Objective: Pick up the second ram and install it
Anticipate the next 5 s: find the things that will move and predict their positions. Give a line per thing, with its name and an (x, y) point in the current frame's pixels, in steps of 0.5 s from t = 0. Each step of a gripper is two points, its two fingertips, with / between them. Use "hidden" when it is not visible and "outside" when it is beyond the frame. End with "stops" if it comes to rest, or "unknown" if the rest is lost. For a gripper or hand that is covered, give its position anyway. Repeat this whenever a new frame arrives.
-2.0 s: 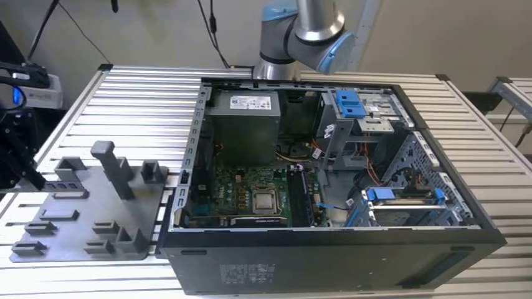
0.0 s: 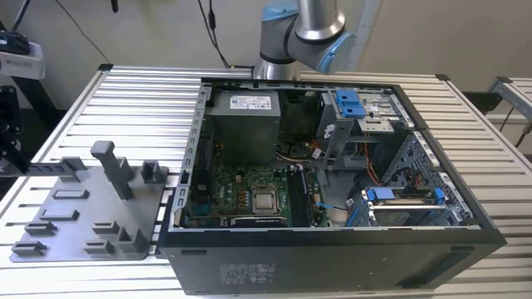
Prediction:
RAM stick: (20, 169) (17, 166) (14, 163) (13, 161) (12, 160) (12, 158) (11, 157) (9, 154) (3, 145) (5, 145) (9, 145)
gripper: (20, 172)/(18, 174) (15, 167)/(14, 170) (12, 164)/(10, 167) (9, 161)/(7, 163) (8, 160)/(7, 163) (8, 160)/(7, 162) (13, 160)/(11, 162) (8, 155)/(6, 158) (1, 148)/outside (2, 148)/(0, 150) (8, 148)/(6, 150)

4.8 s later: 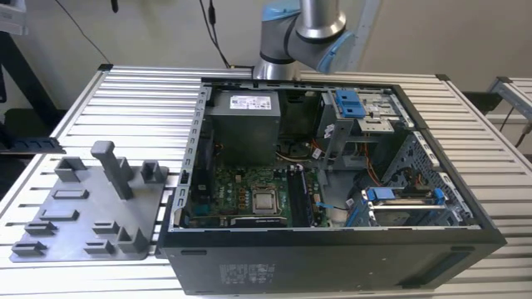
RAM stick: (7, 145) (12, 145) (16, 145) (20, 145) (23, 145) (25, 145) (28, 145) (30, 145) (32, 145) stops
gripper: (6, 148)/(4, 150) (12, 148)/(10, 150) (17, 148)/(15, 150) (21, 148)/(19, 150) (23, 148)/(21, 150) (25, 148)/(23, 150) (28, 148)/(26, 150) (30, 148)/(29, 150) (32, 148)/(30, 150) (34, 148)/(32, 150) (36, 148)/(35, 150)

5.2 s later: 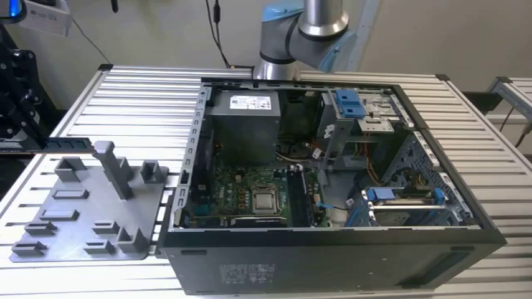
RAM stick: (37, 145) (40, 145) (43, 145) (46, 145) (48, 145) (51, 145) (54, 145) (63, 145) (78, 145) (92, 145) (105, 145)
gripper: (38, 148)/(36, 150) (42, 147)/(40, 150) (45, 147)/(43, 150) (46, 147)/(45, 150) (49, 147)/(47, 150) (51, 147)/(50, 150) (53, 147)/(52, 150) (59, 147)/(57, 150) (73, 147)/(72, 149) (92, 147)/(91, 149) (109, 147)/(108, 149)

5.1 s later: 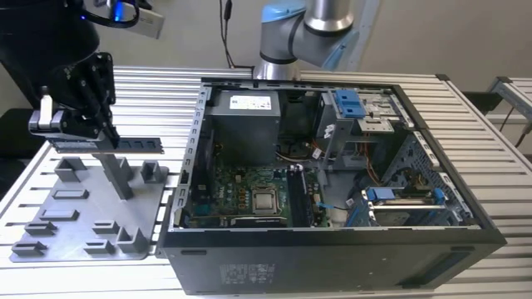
RAM stick: (107, 145) (125, 145) (140, 145) (152, 145) (160, 145) (170, 145) (182, 145) (194, 145) (204, 145) (217, 145) (231, 145)
gripper: (112, 147)/(111, 149) (127, 146)/(127, 149) (143, 146)/(142, 148) (156, 146)/(155, 148) (165, 146)/(165, 148) (175, 146)/(174, 148) (185, 145)/(185, 148) (197, 145)/(196, 148) (207, 145)/(207, 147) (218, 145)/(218, 147) (234, 145)/(234, 147)

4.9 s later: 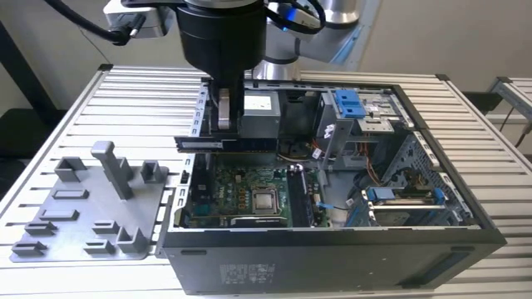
RAM stick: (227, 145) (245, 145) (263, 145) (279, 145) (295, 145) (311, 145) (327, 145) (333, 144) (337, 142) (340, 141) (339, 137)
gripper: (231, 145)/(231, 147) (248, 145)/(248, 147) (265, 144)/(265, 146) (281, 144)/(281, 146) (297, 144)/(298, 146) (313, 143)/(314, 146) (329, 143)/(329, 145) (341, 143)/(342, 145) (346, 143)/(346, 145) (345, 141)/(346, 143) (339, 135)/(340, 137)

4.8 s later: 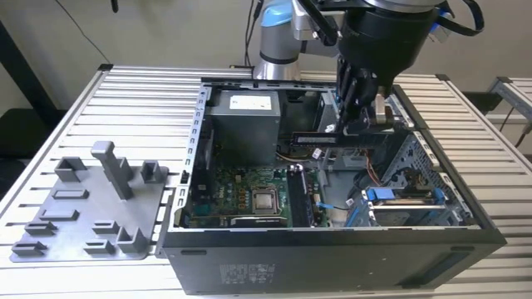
RAM stick: (343, 140) (333, 132) (325, 125) (322, 121) (320, 118) (317, 114) (315, 110) stops
gripper: (342, 138)/(343, 140) (333, 130)/(334, 132) (324, 122)/(324, 124) (318, 115)/(319, 117) (316, 110)/(316, 111) stops

